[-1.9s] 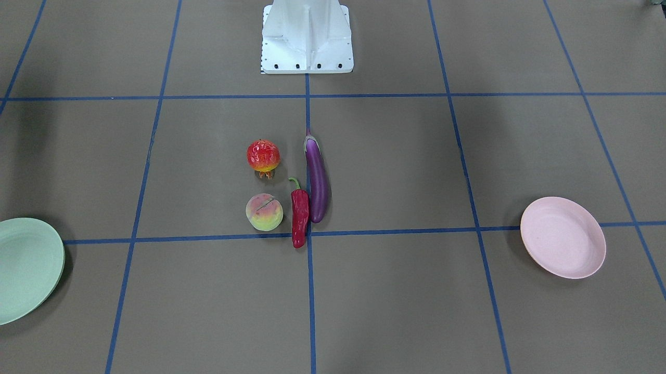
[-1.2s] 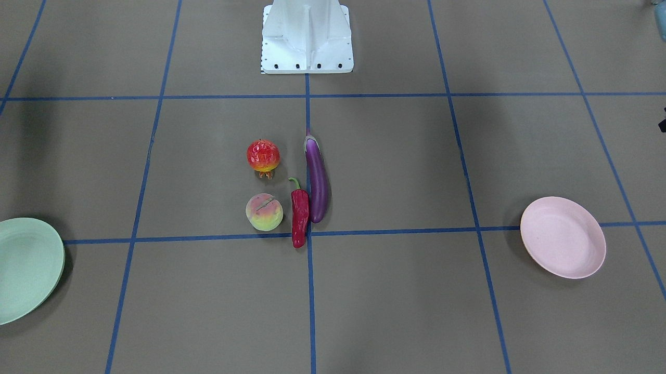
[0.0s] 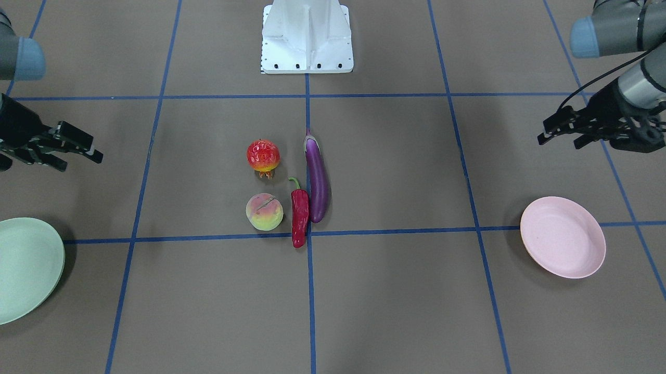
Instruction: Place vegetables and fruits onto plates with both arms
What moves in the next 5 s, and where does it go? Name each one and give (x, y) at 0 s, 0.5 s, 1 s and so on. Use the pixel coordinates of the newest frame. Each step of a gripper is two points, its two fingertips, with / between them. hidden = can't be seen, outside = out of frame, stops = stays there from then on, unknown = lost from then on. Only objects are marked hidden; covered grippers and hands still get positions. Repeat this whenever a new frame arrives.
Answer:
yellow-pink peach: (264, 212) (264, 212) (264, 212) (264, 212) (264, 212) (264, 213) (264, 216) (247, 222) (165, 239) (83, 257) (13, 269)
robot's left gripper: (573, 146)/(539, 142) (464, 148)/(430, 144) (408, 144)/(373, 139) (393, 145)/(358, 140) (391, 145)/(357, 140) (389, 145)/(355, 140) (367, 150)/(332, 145) (343, 155)/(309, 150) (328, 162)/(295, 158) (322, 165)/(296, 163) (313, 166)/(300, 165)
robot's right gripper: (104, 161)/(71, 169) (189, 176)/(157, 178) (240, 203)/(208, 201) (259, 214)/(228, 207) (268, 212)/(239, 204) (277, 211)/(248, 203) (282, 211)/(254, 203) (268, 222)/(245, 214) (156, 260)/(134, 248) (45, 273)/(19, 263) (12, 261)/outside

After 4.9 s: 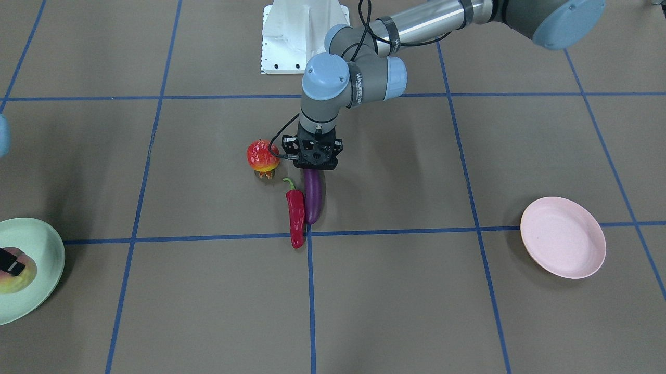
yellow-pink peach: (15, 271) (5, 255) (4, 258) (9, 255) (16, 243) stops
red pomegranate: (263, 157) (263, 157) (263, 157) (263, 157) (263, 157) (263, 157) (264, 157) (265, 158) (261, 159) (207, 180) (107, 222)
purple eggplant: (312, 182) (364, 198) (479, 219) (556, 244) (589, 269) (592, 268) (591, 266) stops
robot's left gripper: (313, 165)/(300, 165) (337, 176)/(323, 176) (464, 191)/(451, 195) (587, 224)/(574, 229) (602, 239)/(580, 247) (584, 232)/(551, 246) (517, 216)/(485, 229) (413, 195)/(381, 207) (350, 189)/(316, 201) (323, 192)/(289, 203) (305, 199)/(270, 209)
robot's right gripper: (14, 262)/outside (9, 258)/outside (41, 248)/(7, 239) (182, 185)/(152, 178) (253, 148)/(226, 140) (276, 143)/(248, 136) (281, 152)/(253, 144) (282, 159)/(254, 150) (279, 161)/(257, 153) (239, 172)/(218, 161) (152, 212)/(128, 199)

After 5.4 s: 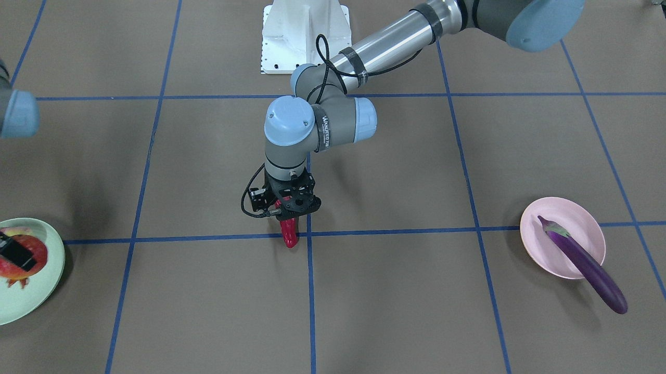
red pomegranate: (21, 258) (12, 266) (3, 273) (8, 278) (20, 281) (28, 284) (25, 287) stops
red chili pepper: (285, 215) (319, 234) (353, 253) (414, 253) (491, 243) (547, 236) (544, 237) stops
robot's left gripper: (295, 205)/(264, 213) (281, 212)/(266, 216) (315, 240)/(299, 244) (459, 242)/(445, 246) (535, 226)/(523, 231) (546, 225)/(534, 231) (569, 219)/(541, 233) (582, 173)/(551, 177) (630, 128)/(593, 125) outside/(640, 108) outside/(654, 111)
robot's right gripper: (40, 263)/(11, 249) outside outside (14, 283)/outside (23, 285)/outside (28, 286)/outside (31, 271)/outside (9, 198)/outside outside outside outside

